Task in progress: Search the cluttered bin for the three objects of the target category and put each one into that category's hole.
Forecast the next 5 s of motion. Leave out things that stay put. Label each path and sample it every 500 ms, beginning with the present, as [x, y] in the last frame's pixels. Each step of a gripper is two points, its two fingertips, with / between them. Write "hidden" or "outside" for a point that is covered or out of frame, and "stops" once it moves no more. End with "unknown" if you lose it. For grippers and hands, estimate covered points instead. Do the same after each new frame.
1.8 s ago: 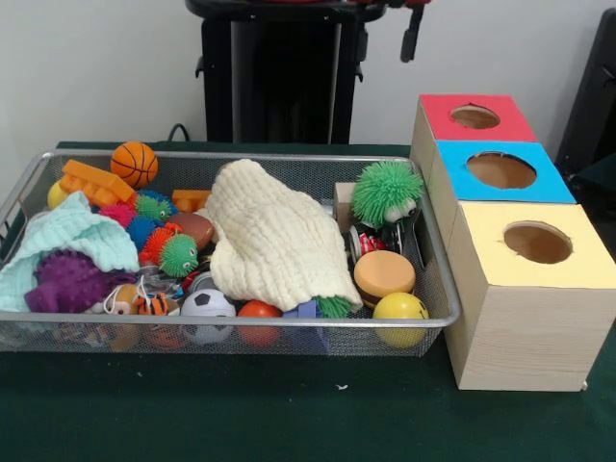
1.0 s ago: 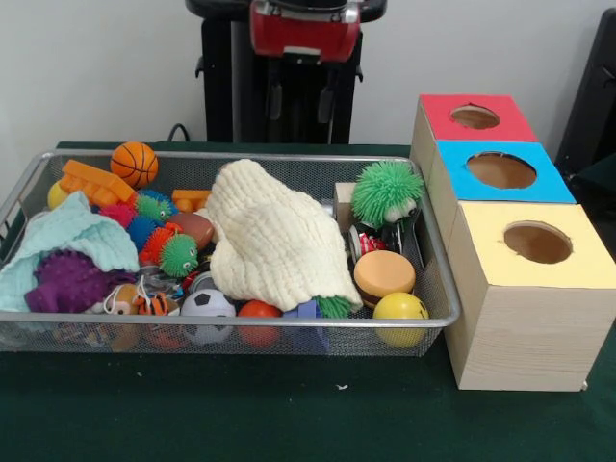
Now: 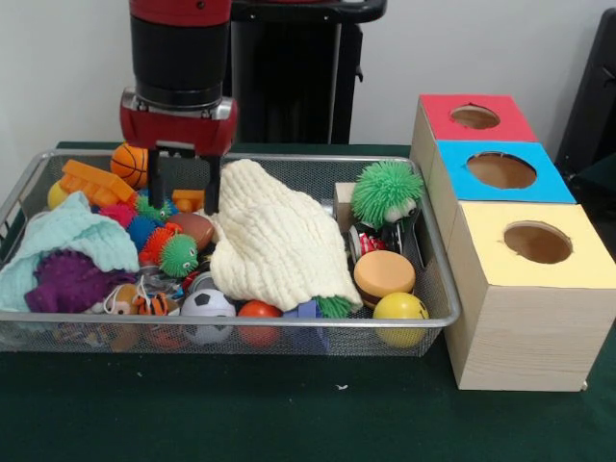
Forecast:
gripper: [198, 211]/[158, 208] [181, 255]/[142, 252] [181, 289]/[143, 287] [173, 294]/[134, 293] [172, 294]/[134, 292] [174, 287]/[137, 286] [179, 287]/[142, 286] [176, 292]/[146, 292] [162, 293]/[162, 293] [156, 249]/[156, 249] [170, 211]/[129, 208]

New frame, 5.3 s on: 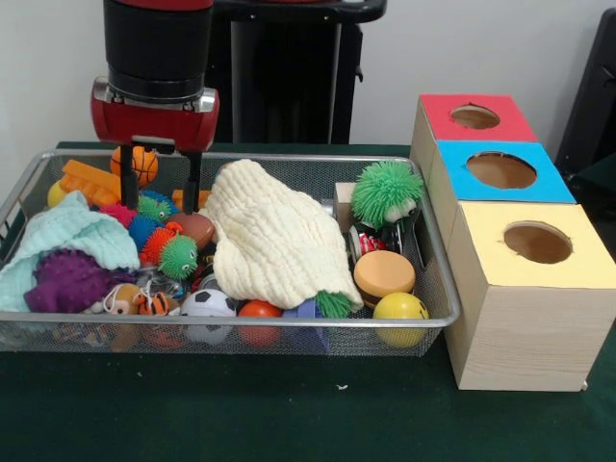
gripper: [175, 212]/[130, 209] [182, 231]/[139, 229] [190, 248]/[149, 247] [190, 252]/[150, 251] [167, 249]/[127, 248] [164, 255]/[125, 254] [170, 279]/[131, 279] [180, 288]/[142, 289] [191, 298]/[154, 299] [190, 302]/[153, 303] [175, 303]/[139, 305]

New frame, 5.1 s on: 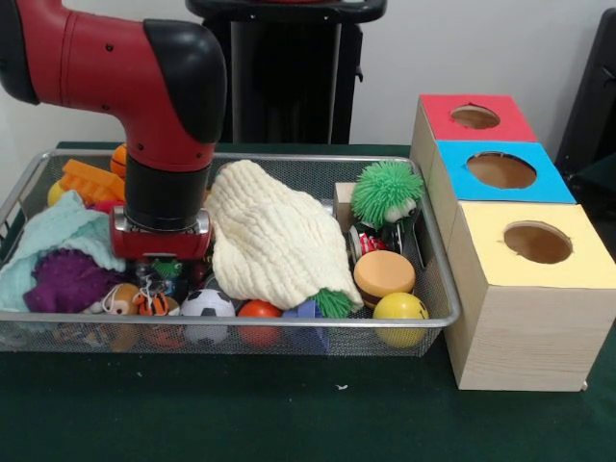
multicolored spiky caterpillar toy: [141, 239] [139, 239] [139, 240] [134, 239] [130, 237] [127, 235] [126, 235] [128, 235] [134, 235] stops
crushed clear plastic bottle: [160, 285] [157, 284] [155, 284] [153, 283] [151, 281] [147, 278] [146, 275] [149, 274] stops
gripper: [171, 303]/[135, 304] [164, 307]/[129, 308] [162, 308]/[126, 309] [150, 310]/[135, 311] [137, 306]/[137, 306] [151, 304]/[122, 303] [155, 302]/[120, 302] [159, 301]/[124, 301] [170, 300]/[135, 300] [168, 299]/[133, 299] [162, 301]/[127, 300]

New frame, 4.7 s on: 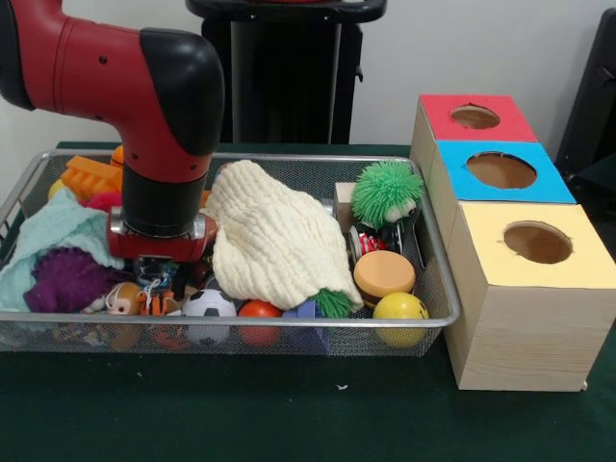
multicolored spiky caterpillar toy: [135, 235] [132, 236] [127, 237] [127, 237] [127, 237] [128, 237] [128, 235] [130, 228] [139, 221] stops
crushed clear plastic bottle: [155, 274] [150, 277] [141, 278] [141, 278] [140, 278] [140, 278] [138, 275] [138, 265] [150, 257] [154, 256] [156, 257]
brown toy football: [193, 231] [193, 233] [191, 236] [191, 236] [191, 236] [191, 237] [191, 236] [193, 231] [199, 219] stops
gripper: [166, 299]/[130, 299] [157, 303]/[121, 302] [147, 308]/[111, 307] [146, 309]/[110, 307] [146, 309]/[110, 307] [131, 310]/[131, 310] [132, 309]/[132, 309] [150, 290]/[150, 290] [171, 268]/[171, 268] [177, 262]/[177, 262] [176, 261]/[176, 261]

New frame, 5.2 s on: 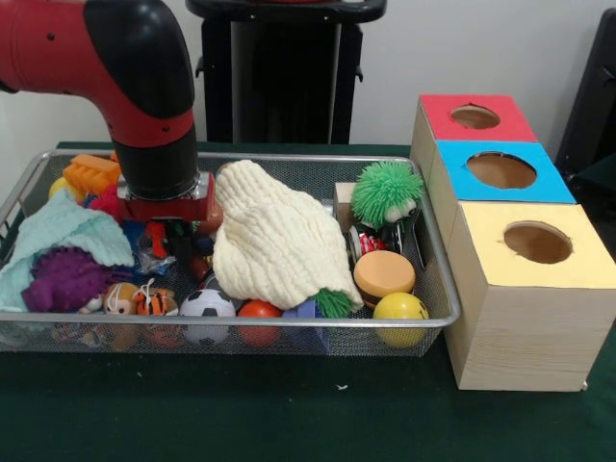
multicolored spiky caterpillar toy: [141, 218] [140, 214] [134, 209] [132, 209] [136, 213] [136, 216] [133, 220] [130, 223] [127, 226] [118, 228] [107, 229]
crushed clear plastic bottle: [157, 258] [161, 260] [161, 261] [163, 264] [163, 270] [157, 273] [148, 273] [138, 273] [133, 275] [121, 277] hidden
brown toy football: [201, 216] [200, 215] [195, 218] [191, 222] [190, 223] [187, 222] hidden hidden hidden hidden [177, 240]
gripper: [178, 260]/[178, 260] [181, 246]/[181, 246] [194, 236]/[160, 237] [188, 239]/[154, 241] [206, 246]/[172, 249] [197, 254]/[164, 257] [176, 257]/[145, 260] [168, 260]/[137, 264] [163, 265]/[133, 268] [144, 275]/[117, 279] [119, 289]/[109, 290]

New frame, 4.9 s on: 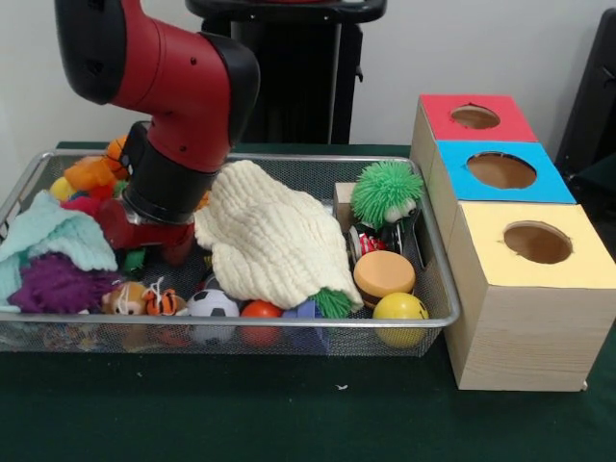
multicolored spiky caterpillar toy: [108, 229] [102, 229] [105, 226] [122, 220] [143, 220] [157, 228] [167, 237] stops
crushed clear plastic bottle: hidden hidden [126, 278] [144, 275] [157, 277] [159, 277] [164, 276] stops
brown toy football: [176, 241] [178, 236] [177, 234] [177, 236] [177, 236] [178, 232] [177, 225] stops
gripper: [124, 287]/[108, 289] [107, 296]/[107, 296] [123, 282]/[123, 282] [158, 260]/[158, 260] [192, 247]/[192, 247] [206, 244]/[206, 244] [235, 243]/[200, 248] [240, 247]/[205, 253] [238, 249]/[203, 255] [212, 241]/[175, 245] [186, 253]/[147, 257]

